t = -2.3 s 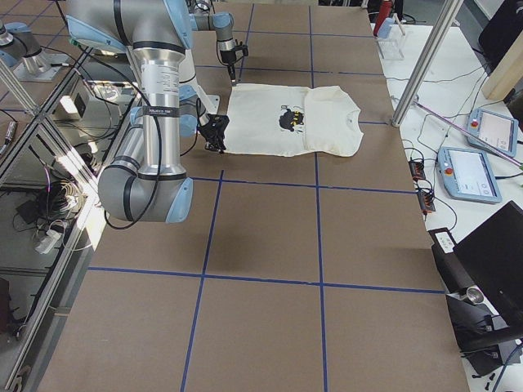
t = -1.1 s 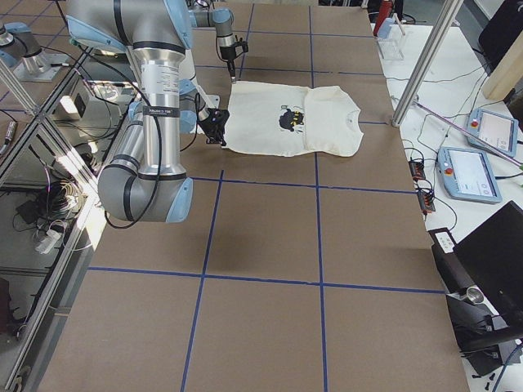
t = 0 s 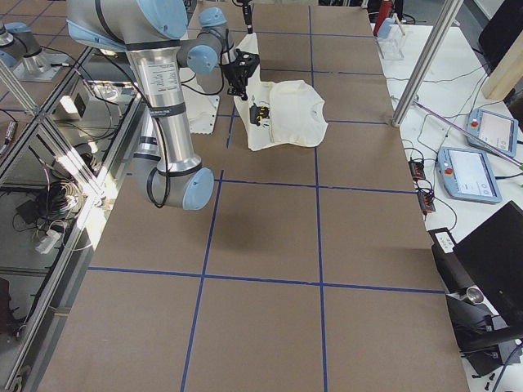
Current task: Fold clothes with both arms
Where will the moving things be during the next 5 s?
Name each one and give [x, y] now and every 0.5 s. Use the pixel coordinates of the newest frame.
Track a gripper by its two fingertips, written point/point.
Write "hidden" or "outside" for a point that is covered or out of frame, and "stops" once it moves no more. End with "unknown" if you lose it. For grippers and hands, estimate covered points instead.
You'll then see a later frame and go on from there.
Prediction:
cream printed shirt: [280, 110] [286, 111] [292, 113] stops
robot's left gripper: [249, 35]/[249, 35] [279, 47]/[279, 47] [298, 64]/[298, 64] [306, 73]/[306, 73] [307, 76]/[307, 76] [304, 67]/[303, 75] [284, 61]/[281, 69] [267, 72]/[265, 79] [265, 78]/[264, 82] [262, 82]/[261, 85] [260, 84]/[260, 85]
robot's right gripper: [243, 100]/[243, 100] [281, 110]/[281, 110] [300, 127]/[300, 127] [304, 138]/[304, 138] [304, 143]/[303, 143] [306, 134]/[302, 144] [304, 124]/[301, 139] stops

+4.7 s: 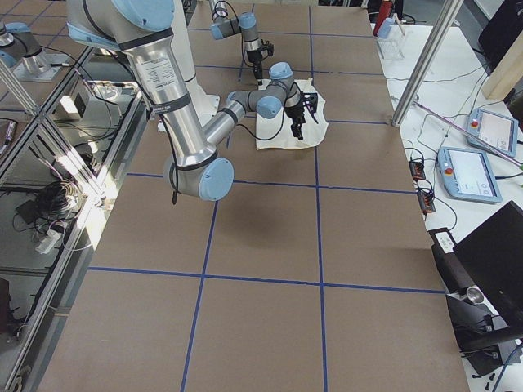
cream printed shirt: [291, 114] [292, 110] [293, 106] [297, 103] [311, 101] [319, 100] [319, 100] stops
robot's left gripper: [261, 82]/[260, 86] [260, 84]/[260, 84] [273, 76]/[273, 77] [309, 67]/[309, 68] [343, 74]/[343, 74] [350, 71]/[349, 74] [343, 60]/[340, 69] stops
robot's right gripper: [303, 124]/[301, 139] [303, 125]/[301, 139] [303, 125]/[301, 140] [303, 124]/[301, 139] [303, 124]/[301, 139] [301, 120]/[298, 135] [302, 112]/[297, 125] [298, 117]/[295, 125] [293, 118]/[290, 125] [290, 120]/[290, 122] [289, 122]/[289, 122]

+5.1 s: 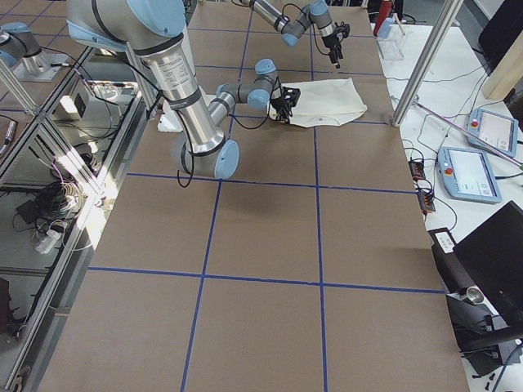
cream printed shirt: [316, 104] [300, 113] [292, 117] [286, 120] stops
robot's right gripper: [288, 123]/[288, 123] [264, 131]/[264, 132] [250, 137]/[250, 138] [251, 123]/[248, 134] [244, 113]/[246, 124] [239, 115]/[244, 125] [234, 111]/[240, 121] [231, 111]/[238, 122] [231, 115]/[238, 125] [235, 117]/[239, 123] [238, 118]/[238, 119]

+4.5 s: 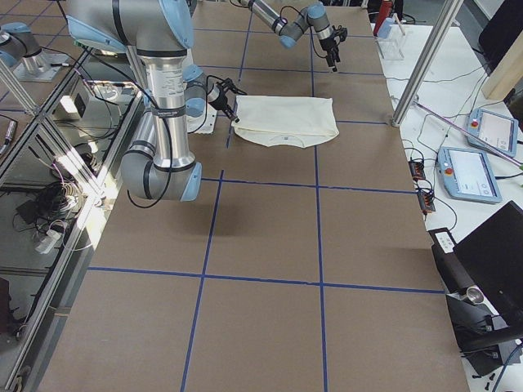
robot's left gripper: [338, 63]/[334, 72] [338, 63]/[334, 72] [338, 63]/[334, 72] [336, 65]/[333, 74] [336, 66]/[332, 74] [336, 65]/[333, 74] [316, 66]/[316, 71] [279, 69]/[282, 70] [257, 85]/[262, 86] [244, 93]/[248, 96] [239, 96]/[242, 99]
robot's right gripper: [235, 118]/[239, 123] [238, 118]/[238, 119] [238, 119]/[238, 119] [237, 130]/[237, 131] [235, 130]/[235, 134] [240, 112]/[241, 128] [249, 111]/[246, 129] [258, 116]/[251, 133] stops

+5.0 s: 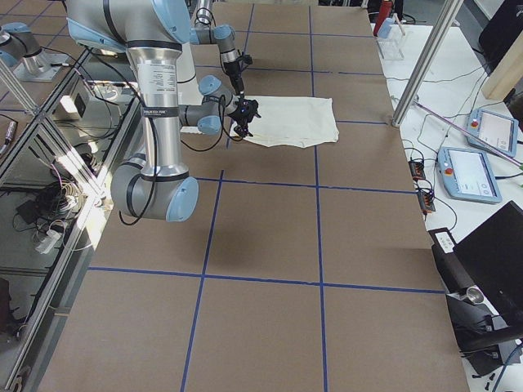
robot's right gripper: [259, 119]/[252, 136] [259, 118]/[252, 135] [259, 118]/[252, 135] [259, 119]/[252, 136] [260, 118]/[252, 135] [260, 116]/[252, 129] [257, 124]/[248, 137] [250, 129]/[242, 141] [247, 131]/[240, 142] [244, 136]/[244, 137] [247, 132]/[246, 133]

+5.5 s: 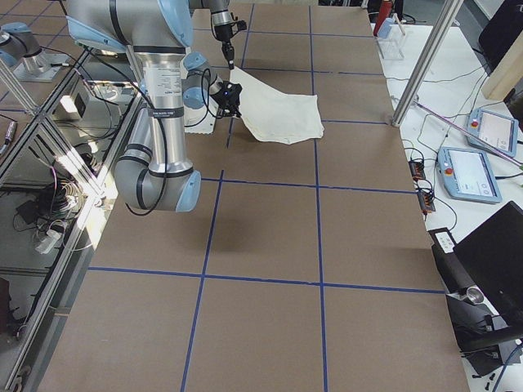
cream printed shirt: [275, 112] [274, 112] [272, 112] [275, 112] [279, 112] [282, 113] stops
robot's left gripper: [232, 73]/[233, 73] [228, 59]/[228, 59] [243, 64]/[243, 64] [263, 68]/[264, 68] [275, 68]/[275, 68] [286, 72]/[286, 72] [290, 78]/[290, 78] [290, 80]/[291, 81] [290, 72]/[290, 79] stops
robot's right gripper: [241, 117]/[240, 118] [233, 107]/[232, 108] [252, 111]/[252, 111] [271, 116]/[271, 116] [284, 119]/[283, 120] [292, 121]/[292, 122] [295, 125]/[294, 126] [297, 129]/[295, 132] [297, 110]/[292, 123] [283, 108]/[281, 121] [287, 118]/[287, 130]

